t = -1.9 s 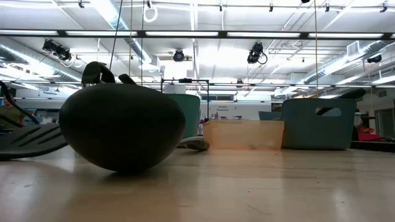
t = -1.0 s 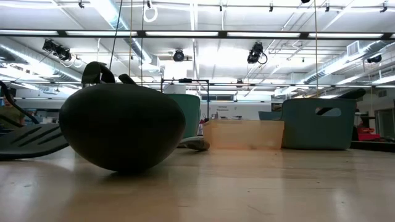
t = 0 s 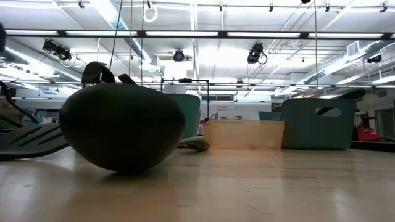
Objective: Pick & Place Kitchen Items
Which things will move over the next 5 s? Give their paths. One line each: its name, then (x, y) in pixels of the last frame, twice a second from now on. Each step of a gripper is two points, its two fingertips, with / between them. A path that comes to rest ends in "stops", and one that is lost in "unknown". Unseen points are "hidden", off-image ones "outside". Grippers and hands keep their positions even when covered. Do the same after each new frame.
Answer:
black slotted spatula: (30, 142) (30, 139) (30, 139) (30, 139) (31, 140) (32, 135) (32, 119) (40, 99) (59, 77) (86, 58) (114, 42)
robot's left gripper: outside outside outside outside outside outside outside outside outside (68, 42)/(52, 42) (110, 22)/(96, 23)

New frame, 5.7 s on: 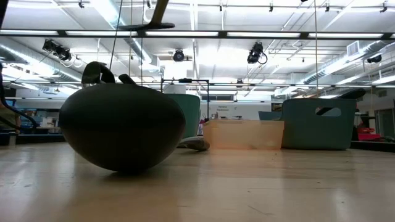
black slotted spatula: (153, 20) (158, 13) (161, 8) (151, 7) (124, 3) (120, 4) (138, 12) (157, 24) (168, 38) (177, 54) (177, 69)
robot's left gripper: outside outside outside outside outside outside outside outside (180, 21)/(183, 20) (183, 41)/(186, 40) (179, 64)/(183, 63)

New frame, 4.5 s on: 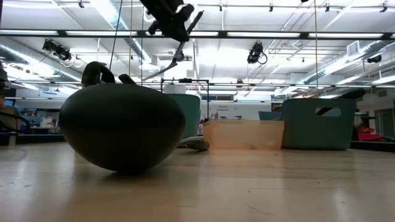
black slotted spatula: (177, 54) (177, 69) (174, 79) (173, 86) (176, 94) (183, 106) stops
robot's left gripper: (183, 41)/(186, 40) (179, 64)/(183, 63) (176, 77)/(179, 76) (174, 83)/(177, 82) (173, 83)/(177, 82) (173, 83)/(177, 82) (177, 80)/(182, 78) (192, 53)/(195, 51) (202, 39)/(203, 39) (208, 18)/(208, 18) outside

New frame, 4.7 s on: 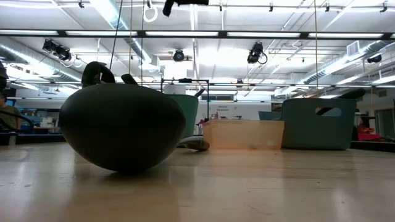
robot's left gripper: (208, 3)/(208, 3) outside outside outside outside outside outside outside outside outside outside

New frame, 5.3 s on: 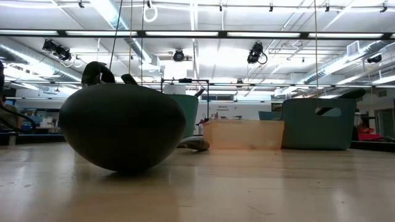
black serving spoon: (127, 128) (127, 128) (127, 128) (127, 128) (127, 128) (127, 128) (127, 128) (127, 128) (127, 128) (127, 128) (135, 128)
robot's left gripper: outside outside (204, 28)/(186, 30) (193, 63)/(170, 67) (192, 70)/(167, 75) (191, 68)/(165, 72) (194, 64)/(169, 69) (192, 98)/(161, 104) (185, 121)/(152, 127) (187, 120)/(154, 126) (182, 151)/(149, 155)

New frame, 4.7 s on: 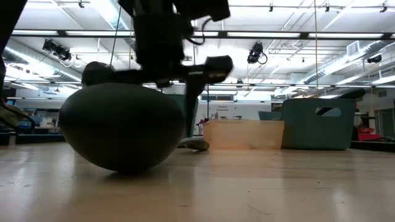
black serving spoon: (127, 128) (141, 128) (156, 128) (163, 128) (168, 119) (191, 77) (214, 41) (221, 34) (193, 39) (177, 30) (167, 19)
robot's left gripper: (187, 132)/(153, 137) (184, 151)/(150, 155) (178, 152)/(156, 154) (173, 152)/(161, 154) (173, 152)/(162, 153) (177, 142)/(167, 144) (208, 91)/(197, 93) (222, 51)/(211, 53) outside outside outside

